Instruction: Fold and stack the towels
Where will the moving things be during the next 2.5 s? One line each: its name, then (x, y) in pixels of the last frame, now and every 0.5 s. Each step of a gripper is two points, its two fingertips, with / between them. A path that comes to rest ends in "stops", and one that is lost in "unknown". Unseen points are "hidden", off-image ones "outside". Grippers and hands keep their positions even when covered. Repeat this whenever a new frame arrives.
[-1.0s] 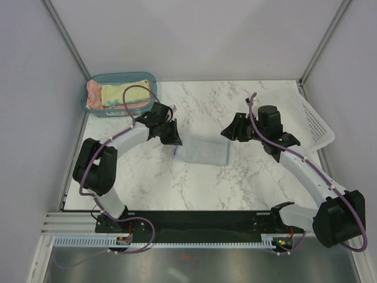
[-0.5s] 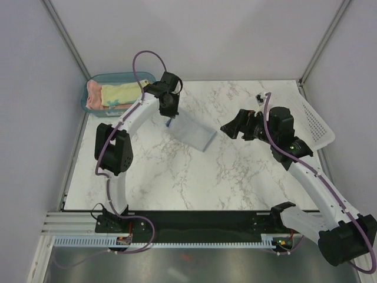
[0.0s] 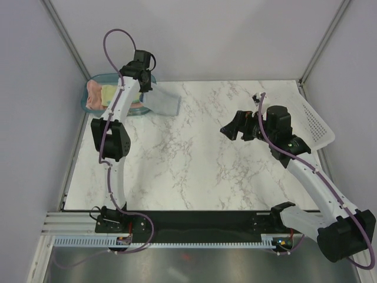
light blue towel: (161, 101) (141, 93) (130, 92) stops
robot's left gripper: (144, 91)/(144, 91) (119, 84)/(119, 84) (109, 90)/(109, 90) (100, 88)/(111, 86) (157, 89)/(176, 91) (169, 107)/(185, 116)
robot's right gripper: (221, 129)/(237, 128) (222, 132)/(237, 129) (222, 133)/(237, 130) (222, 132)/(238, 130) (229, 123)/(247, 124) (238, 115)/(257, 118)

